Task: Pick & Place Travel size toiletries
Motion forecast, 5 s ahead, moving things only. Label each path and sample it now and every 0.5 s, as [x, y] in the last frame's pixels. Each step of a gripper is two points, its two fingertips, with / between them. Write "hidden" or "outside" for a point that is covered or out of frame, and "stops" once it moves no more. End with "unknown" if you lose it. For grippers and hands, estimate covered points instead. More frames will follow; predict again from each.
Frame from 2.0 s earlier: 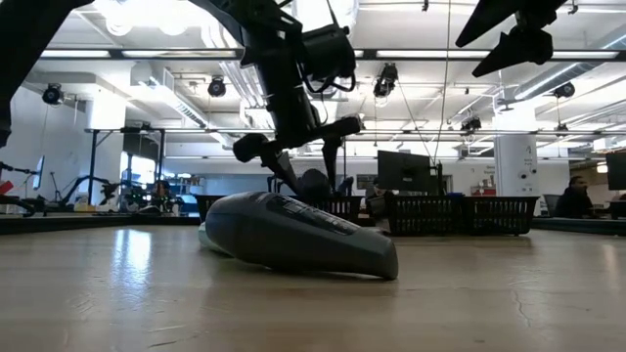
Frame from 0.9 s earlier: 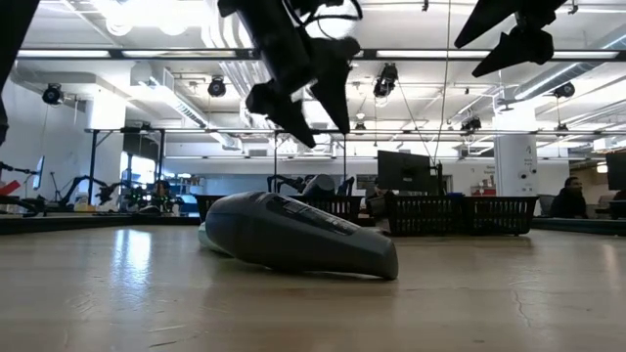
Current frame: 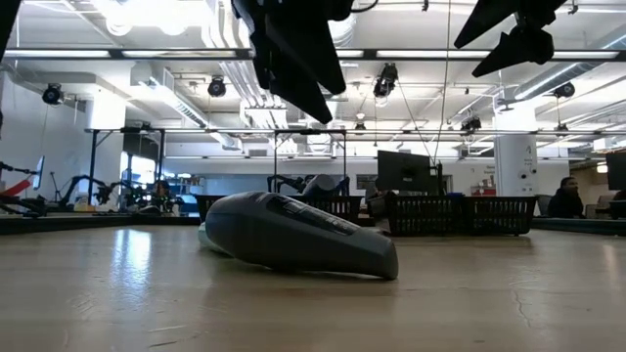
dark gray bottle: [298, 236] [298, 236] [298, 236] [302, 236] [302, 236] [303, 235] [315, 206] [331, 154] [343, 132] [353, 130] [339, 155]
robot's left gripper: [327, 120]/[340, 93] [318, 101]/[309, 61] [295, 144]/[259, 113] [292, 225]/[239, 238] [297, 242]/[245, 261] [284, 257]/[244, 274] [302, 223]/[294, 223] [293, 185]/[302, 185] [323, 143]/[347, 131] [345, 159]/[369, 143] [324, 186]/[350, 172]
robot's right gripper: [456, 48]/[473, 75] [456, 48]/[473, 75] [456, 48]/[473, 75] [456, 48]/[473, 75] [457, 49]/[473, 76] [457, 50]/[473, 76] [457, 50]/[473, 76] [457, 51]/[474, 77] [459, 55]/[476, 80] [461, 62]/[478, 86] [464, 73]/[482, 95]

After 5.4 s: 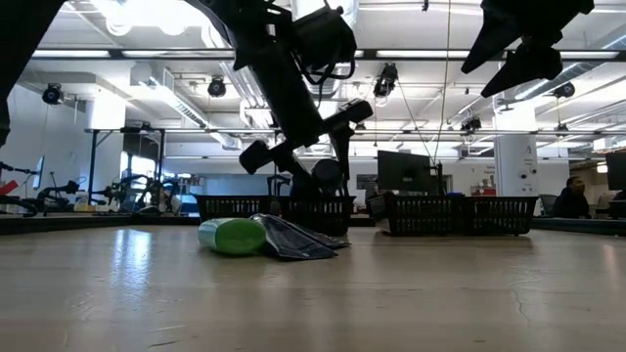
dark gray bottle: [328, 176] [319, 188] [313, 188] [308, 189] stops
green bottle: [233, 237] [233, 237] [233, 237] [233, 237] [233, 237] [233, 237] [229, 237] [213, 237] [203, 238] stops
dark navy tube: [307, 233] [307, 233] [307, 233] [307, 233] [307, 233] [307, 233] [309, 233] [318, 233] [327, 234] stops
gray round-ended bottle: [318, 195] [329, 198] [329, 198] [330, 199] [331, 199] hidden hidden hidden hidden hidden hidden
robot's left gripper: [318, 191]/[344, 177] [315, 189]/[345, 173] [333, 154]/[369, 136] [276, 136]/[309, 122] [210, 176]/[211, 178] [242, 187]/[235, 191] [257, 200]/[247, 204] [255, 226]/[241, 227] [275, 220]/[247, 222] [260, 200]/[231, 202] [232, 125]/[223, 119]
robot's right gripper: [464, 73]/[482, 95] [464, 73]/[482, 95] [463, 72]/[481, 95] [420, 55]/[433, 94] [360, 135]/[377, 162] [311, 195]/[331, 205] [304, 223]/[317, 221] [300, 232]/[316, 227] [301, 233]/[316, 228] [305, 233]/[316, 230] [294, 226]/[300, 222]

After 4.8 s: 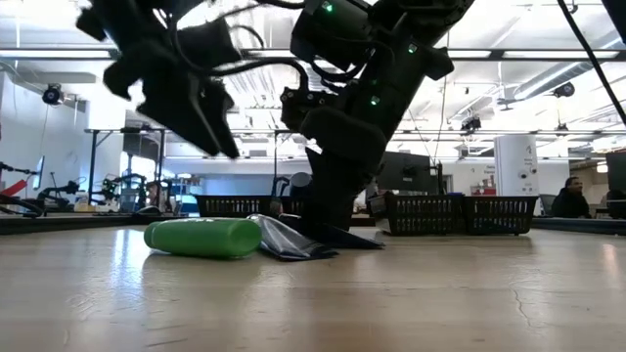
green bottle: [203, 238] [203, 238] [203, 238] [203, 238] [203, 238] [203, 238] [203, 238] [203, 238] [203, 238] [203, 238] [178, 238]
dark navy tube: [329, 234] [329, 234] [328, 234] [349, 197] [384, 146] [400, 163] [415, 179] hidden hidden hidden hidden
glossy dark blue tube: [287, 240] [287, 240] [286, 240] [286, 240] [286, 240] [286, 240] [286, 240] [286, 240] [286, 240] [299, 240] [338, 241]
robot's left gripper: [237, 156]/[220, 153] [228, 102]/[223, 95] [222, 108]/[216, 101] [216, 114]/[209, 108] [216, 114]/[211, 110] [216, 114]/[212, 112] [213, 116]/[209, 116] [207, 133]/[188, 129] [241, 198]/[221, 202] [237, 239]/[227, 242] [261, 238]/[249, 240]
robot's right gripper: [303, 232]/[310, 229] [291, 245]/[295, 238] [285, 243]/[291, 240] [293, 219]/[299, 219] [356, 144]/[367, 147] [393, 191]/[406, 192] [398, 205]/[417, 206] [370, 178]/[394, 180] [370, 156]/[390, 166] [384, 161]/[409, 175] [382, 156]/[409, 177]

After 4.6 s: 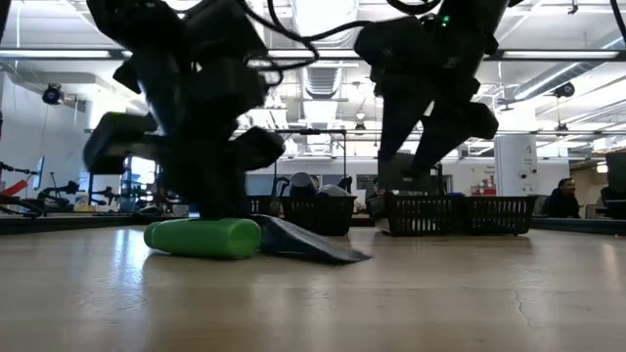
green bottle: [203, 238] [171, 238] stops
glossy dark blue tube: [302, 240] [347, 242] [361, 242] [365, 242] [380, 243] [374, 247] [354, 249] stops
robot's left gripper: [248, 229]/[238, 231] [261, 230]/[249, 232] [253, 219]/[243, 221] [223, 215]/[213, 217] [206, 212]/[197, 212] [203, 213]/[194, 214] [177, 198]/[168, 198] [134, 190]/[128, 188] [139, 182]/[134, 181] stops
robot's right gripper: [385, 163]/[411, 178] [378, 151]/[400, 173] [350, 185]/[379, 206] [302, 209]/[347, 219] [313, 251]/[351, 250] [347, 226]/[348, 227] [395, 176]/[394, 177] [435, 210]/[380, 202] [434, 228]/[368, 215] [418, 245]/[362, 229] [412, 267]/[370, 253]

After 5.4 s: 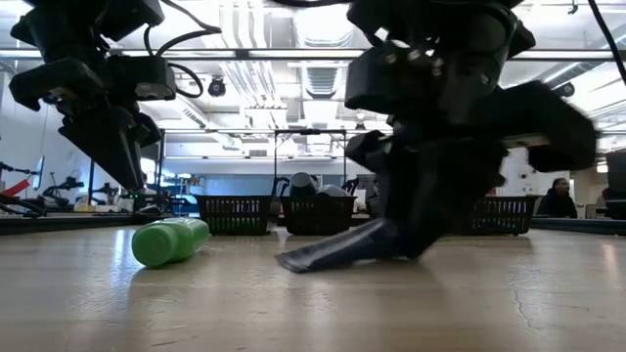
green bottle: [171, 242] [171, 242] [171, 242] [171, 242] [171, 242] [174, 241] [181, 241] [182, 224] [180, 204] [224, 163] [239, 171]
glossy dark blue tube: [350, 245] [388, 105] [408, 179] hidden hidden hidden hidden hidden hidden hidden hidden
robot's left gripper: [140, 184]/[135, 183] [154, 180]/[150, 178] [169, 172]/[166, 171] [148, 175]/[143, 171] [158, 166]/[181, 133] [128, 205]/[186, 183] [148, 240]/[221, 228] [147, 253]/[211, 246] [181, 219]/[205, 215] [232, 161]/[247, 157] [235, 176]/[247, 173]
robot's right gripper: [402, 254]/[383, 248] [400, 116]/[407, 119] [405, 178]/[418, 185] [393, 174]/[422, 187] [412, 153]/[444, 157] [427, 145]/[451, 147] [433, 136]/[450, 136] stops

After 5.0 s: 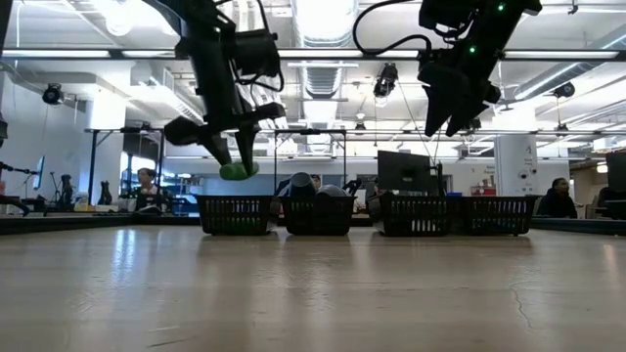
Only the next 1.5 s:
green bottle: [239, 171] [243, 197] hidden hidden
robot's left gripper: [235, 176]/[247, 173] [235, 187]/[261, 179] [257, 133]/[281, 110] [255, 27]/outside
robot's right gripper: [428, 136]/[447, 136] [427, 136]/[447, 136] [435, 126]/[449, 125] [446, 3]/[439, 48]

